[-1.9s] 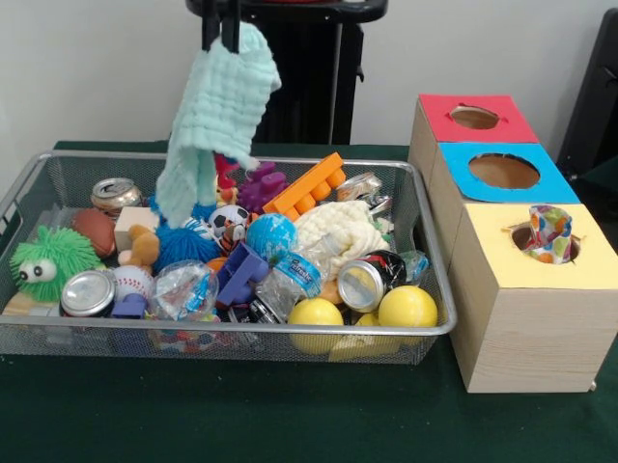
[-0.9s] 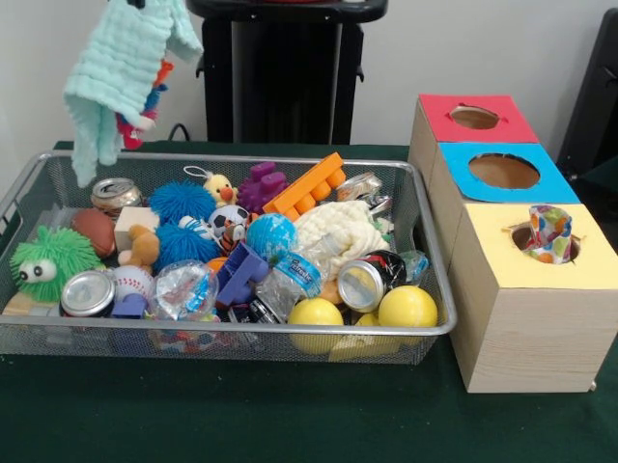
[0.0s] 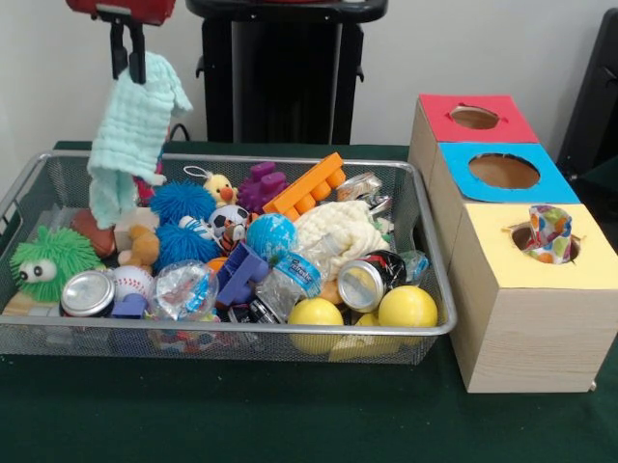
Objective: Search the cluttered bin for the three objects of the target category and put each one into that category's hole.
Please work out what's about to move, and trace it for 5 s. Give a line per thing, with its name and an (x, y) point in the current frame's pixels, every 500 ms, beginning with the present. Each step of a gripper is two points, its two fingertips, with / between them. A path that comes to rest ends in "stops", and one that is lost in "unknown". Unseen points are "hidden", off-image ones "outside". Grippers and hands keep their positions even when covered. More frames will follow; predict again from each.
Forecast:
mint green cloth: (135, 137) (146, 153) (151, 157) (153, 157) (156, 162) (164, 195) (169, 214) stops
pink and blue plush toy: (149, 164) (155, 183) (160, 188) (161, 188) (164, 193) hidden hidden hidden hidden hidden hidden
gripper: (123, 83)/(123, 83) (137, 107)/(137, 107) (146, 114)/(146, 114) (146, 110)/(146, 110) (160, 105)/(144, 104) (192, 104)/(154, 101) (289, 115)/(252, 115) (391, 138)/(358, 142) (389, 159)/(356, 163) (367, 172)/(334, 176) (364, 209)/(331, 211)

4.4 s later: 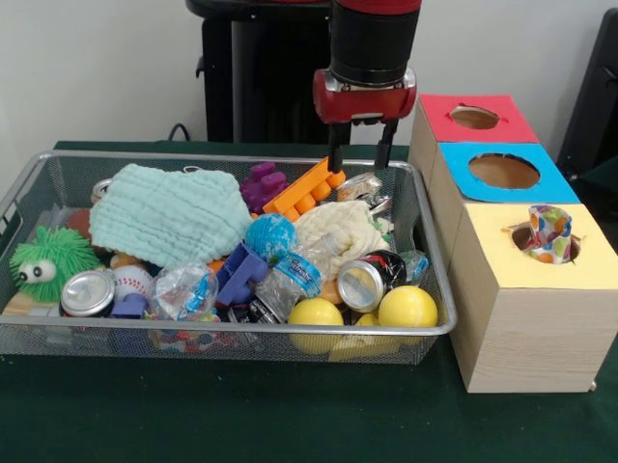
cream cloth: (340, 234) (340, 234) (340, 235) (338, 237) (334, 238) (332, 236) (318, 207) (252, 151) (190, 132) (166, 136) (164, 144)
gripper: (371, 169)/(338, 172) (362, 200)/(329, 203) (370, 234)/(337, 237) (358, 264)/(325, 267) (333, 266)/(321, 267) (326, 265)/(326, 265) (290, 189)/(290, 189) (211, 91)/(211, 91) (151, 77)/(151, 77) (121, 78)/(121, 78) (123, 85)/(123, 85)

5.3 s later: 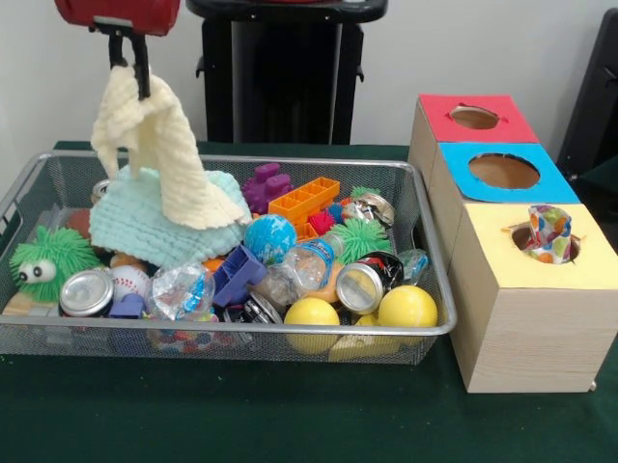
cream cloth: (166, 150) (160, 169) (162, 175) (175, 173) (189, 159) (189, 164) stops
gripper: (123, 100)/(123, 100) (129, 141)/(127, 140) (180, 149)/(145, 148) (231, 146)/(195, 147) (296, 148)/(260, 150) (321, 156)/(282, 159) (326, 210)/(287, 214) (318, 250)/(280, 254) (306, 270)/(269, 275) (304, 294)/(267, 298) (302, 302)/(264, 306)

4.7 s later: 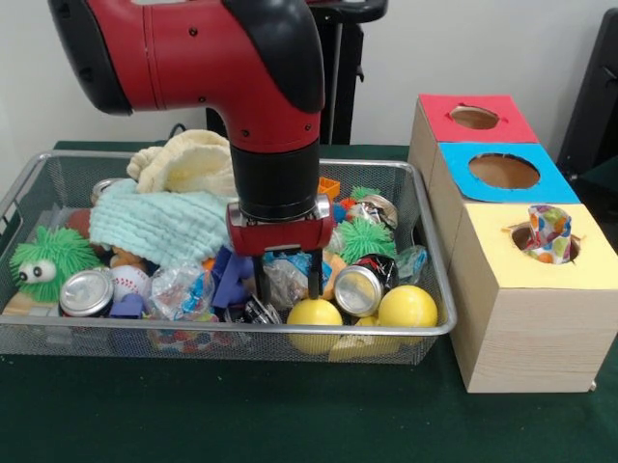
crumpled polka-dot paper: (189, 333) (188, 333) (177, 331) (162, 329) (153, 328) (153, 328) (153, 327) (148, 327) stops
clear bottle with blue label: (295, 274) (293, 276) (289, 278) (276, 279) (273, 277) (273, 277) (271, 276) (269, 276) (268, 277) (268, 281) (267, 298)
crushed clear plastic bottle: (182, 292) (180, 292) (173, 289) (159, 285) (152, 281) (152, 281) (150, 281) (146, 281) (144, 282) (145, 287) (144, 287)
indigo toy block: (232, 277) (228, 275) (220, 272) (205, 271) (197, 269) (197, 269) (200, 268) (201, 267) (203, 267) (208, 269) (210, 268)
gripper: (304, 298)/(267, 304) (301, 305)/(264, 310) (297, 310)/(260, 314) (269, 308)/(232, 312) (259, 310)/(222, 314) (259, 310)/(222, 314) (258, 307)/(221, 313) (246, 302)/(209, 312) (229, 309)/(191, 320) (189, 310)/(149, 319) (151, 312)/(108, 320)

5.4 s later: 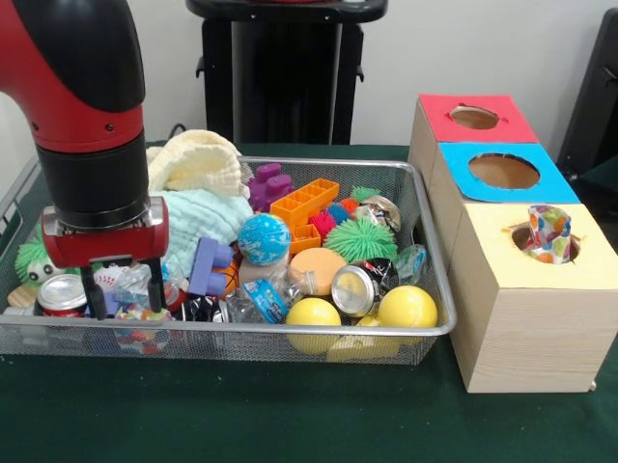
clear bottle with blue label: (267, 298) (267, 298) (267, 298) (267, 298) (267, 298) (267, 298) (273, 295) (273, 295) (275, 295) (281, 292) (283, 290)
crushed clear plastic bottle: (144, 287) (144, 287) (144, 287) (144, 287) (155, 263) (167, 250) (171, 264) (170, 270) (163, 278) (151, 299) (146, 307)
indigo toy block: (210, 268) (210, 268) (210, 268) (210, 268) (212, 268) (216, 267) (222, 270) (223, 271) (225, 267) stops
gripper: (145, 313)/(101, 320) (146, 314)/(104, 321) (148, 315)/(105, 321) (148, 315)/(105, 321) (168, 289)/(128, 296) (183, 272)/(146, 278) (189, 291)/(152, 298) (190, 296)/(154, 303) (180, 306)/(143, 312) (164, 336)/(126, 342) (164, 337)/(125, 343)

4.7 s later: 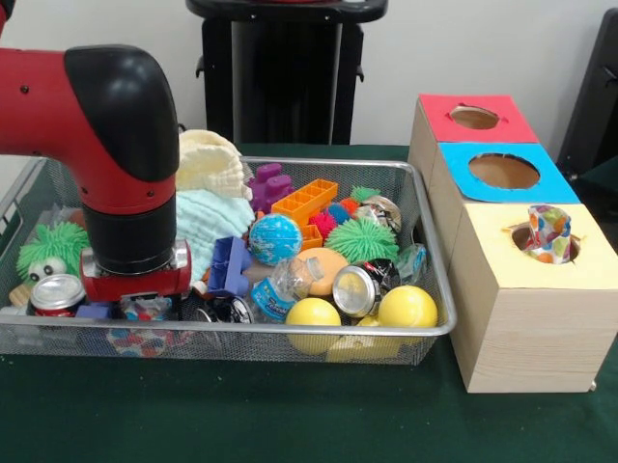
crumpled polka-dot paper: (148, 336) (146, 336) (144, 336) (148, 320) (175, 252) (224, 193) (269, 169) (319, 159) (382, 153) (423, 151) (444, 172)
crushed clear plastic bottle: (146, 307) (148, 308) (151, 311) (158, 305) (165, 305) stops
gripper: (164, 337)/(125, 343) (163, 338)/(125, 344) (140, 344)/(140, 344) (143, 337)/(143, 337) (173, 262)/(173, 262) (221, 193)/(221, 193) (272, 172)/(272, 172) (324, 164)/(324, 164) (383, 157)/(383, 157) (423, 153)/(423, 153) (443, 176)/(443, 176)

